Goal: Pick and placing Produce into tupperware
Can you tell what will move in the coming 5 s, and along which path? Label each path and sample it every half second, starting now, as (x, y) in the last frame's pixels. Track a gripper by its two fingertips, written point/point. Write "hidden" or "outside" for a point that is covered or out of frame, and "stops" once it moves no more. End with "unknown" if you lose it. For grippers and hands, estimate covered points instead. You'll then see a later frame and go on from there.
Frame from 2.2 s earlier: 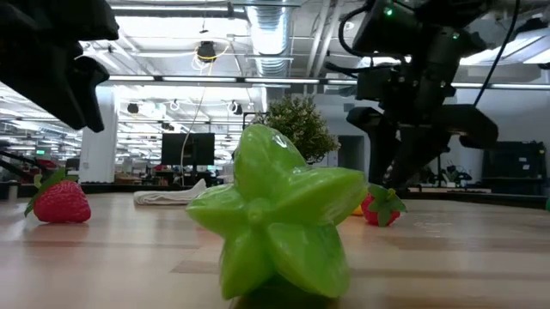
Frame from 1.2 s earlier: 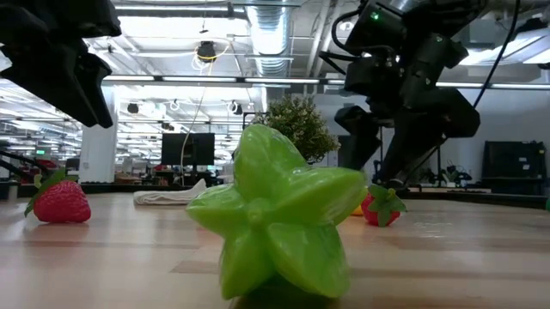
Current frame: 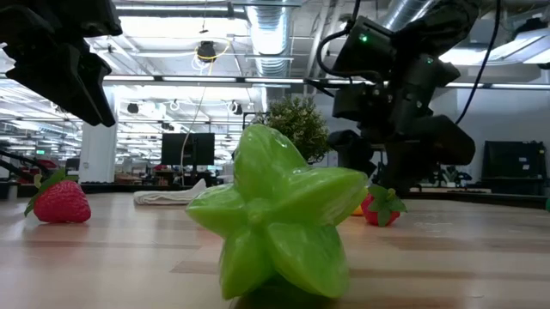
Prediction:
orange toy produce piece: (370, 205) (370, 205) (371, 202) (374, 201) (384, 188) (363, 145) (316, 114) (291, 125) (296, 154) (297, 155) hidden
robot's right gripper: (374, 209)/(345, 201) (374, 209)/(350, 203) (374, 210)/(358, 206) (375, 210)/(360, 207) (386, 199)/(370, 199) (369, 153)/(354, 156) (313, 120)/(303, 122) (288, 136)/(284, 138) (295, 161)/(292, 162) (297, 162)/(293, 163) (310, 160)/(304, 161)

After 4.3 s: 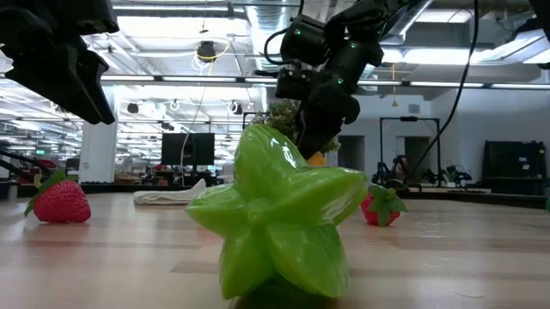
robot's left gripper: (113, 122)/(100, 122) (114, 122)/(101, 122) (118, 119)/(107, 120) (124, 115)/(113, 117) (127, 112)/(118, 115) (132, 108)/(124, 111) (141, 100)/(136, 101) (142, 99)/(136, 99) (116, 125)/(85, 121) (109, 163)/(70, 162) (110, 160)/(65, 159)
robot's right gripper: (297, 163)/(294, 163) (298, 163)/(293, 163) (334, 129)/(326, 134) (377, 64)/(361, 78) outside/(395, 24) outside/(417, 5) (499, 46)/(461, 73) outside/(522, 70) outside/(526, 72) outside/(528, 89) outside/(524, 86)

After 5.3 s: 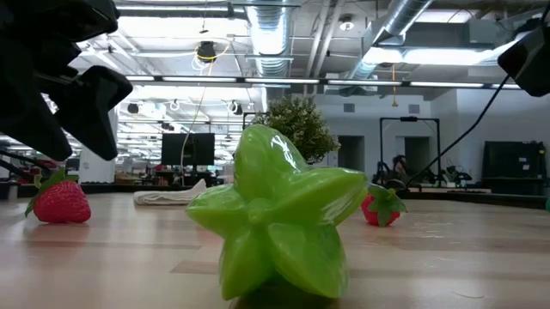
red toy strawberry: (59, 200) (59, 200) (61, 200) (68, 198) (75, 198) (78, 199) (78, 199) (78, 199) (104, 176) (168, 124) hidden
robot's left gripper: (115, 158)/(71, 159) (108, 200)/(58, 213) (91, 217)/(37, 231) (87, 217)/(54, 225) (104, 209)/(71, 220) (108, 210)/(76, 221) (104, 211)/(76, 220) (105, 211)/(76, 220) (121, 195)/(94, 202) (193, 113)/(183, 125) (248, 107)/(246, 119)
robot's right gripper: outside/(524, 83) outside/(522, 83) outside/(511, 81) outside/(511, 81) outside/(511, 80) outside/(511, 80) outside/(511, 80) outside/(511, 80) outside/(512, 80) outside/(519, 78) outside/(526, 77)

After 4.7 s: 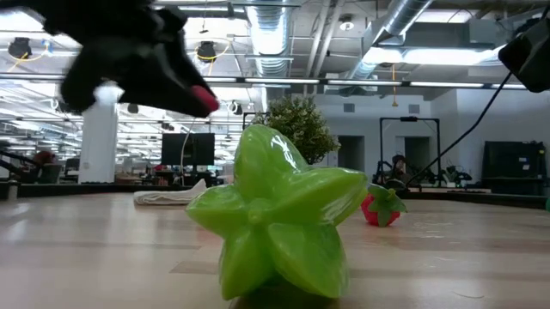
robot's left gripper: (216, 101)/(211, 114) (264, 116)/(263, 126) (276, 138)/(275, 142) (275, 143)/(273, 144) (269, 150)/(267, 152) (269, 150)/(267, 152) (268, 150)/(266, 153) (265, 153)/(263, 156) (260, 157)/(259, 159) (263, 154)/(263, 156) (267, 153)/(266, 152)

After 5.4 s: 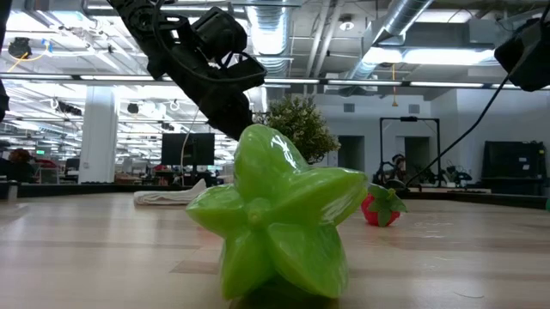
red toy strawberry: (382, 206) (382, 206) (382, 206) (382, 206) (382, 206) (382, 206) (382, 206) (381, 205) (372, 206) (365, 206) (364, 206)
robot's left gripper: (269, 151)/(269, 150) (269, 174)/(269, 176) (277, 157)/(275, 156) (242, 137)/(231, 127) (223, 115)/(196, 98) (194, 38)/(153, 8) outside (124, 33)/(104, 26) (120, 73)/(113, 73) stops
robot's right gripper: outside/(516, 81) outside/(517, 81) (541, 55)/(493, 79) (451, 87)/(436, 102) (433, 127)/(404, 136) (408, 187)/(381, 187) (396, 182)/(370, 185) (391, 183)/(366, 188) (385, 218)/(358, 216) (376, 213)/(351, 212) (370, 211)/(348, 210)

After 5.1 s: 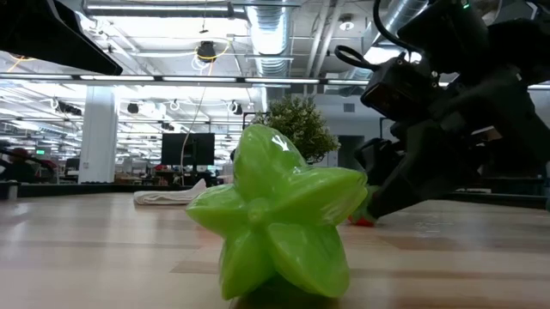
red toy strawberry: (363, 206) (363, 206) (363, 206) (363, 206) (363, 206) (360, 199) (357, 190) (351, 169) (337, 111) (330, 101) (318, 115)
robot's right gripper: (369, 211)/(350, 211) (367, 212)/(352, 211) (368, 212)/(353, 211) (373, 216)/(355, 216) (372, 216)/(356, 216) (372, 216)/(356, 216) (363, 203)/(349, 205) (356, 184)/(341, 186) (343, 113)/(332, 118) (332, 110)/(327, 112) (325, 120)/(323, 122)

